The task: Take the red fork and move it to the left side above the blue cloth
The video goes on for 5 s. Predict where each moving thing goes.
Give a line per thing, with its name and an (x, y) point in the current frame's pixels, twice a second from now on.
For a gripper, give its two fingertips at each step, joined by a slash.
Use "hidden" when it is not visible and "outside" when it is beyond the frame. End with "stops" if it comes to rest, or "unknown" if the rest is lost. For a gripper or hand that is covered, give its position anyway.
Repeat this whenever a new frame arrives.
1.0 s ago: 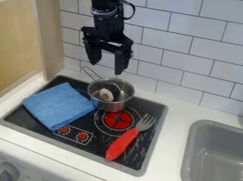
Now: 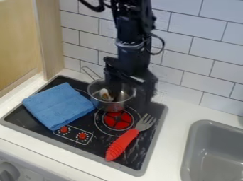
red-handled fork: (130, 138) (130, 138) (130, 138) (130, 138) (130, 138) (134, 116) (109, 82) (80, 84) (51, 86) (47, 90) (50, 96)
black robot gripper: (114, 99)/(140, 111) (114, 114)/(137, 126) (118, 125)/(136, 135) (122, 135)/(135, 144) (124, 142)/(134, 150) (129, 119)/(141, 126) (105, 86)/(118, 92) (74, 89)/(88, 93) (43, 91)/(59, 93) (39, 95)/(55, 96) (43, 101)/(58, 102)

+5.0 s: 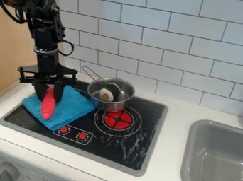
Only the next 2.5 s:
red-handled fork: (50, 96) (56, 102) stops
black robot gripper: (43, 101)/(58, 102) (47, 105)/(65, 106) (43, 102)/(73, 104) (48, 89)/(79, 92) (53, 76)/(85, 81) (56, 66)/(89, 71)

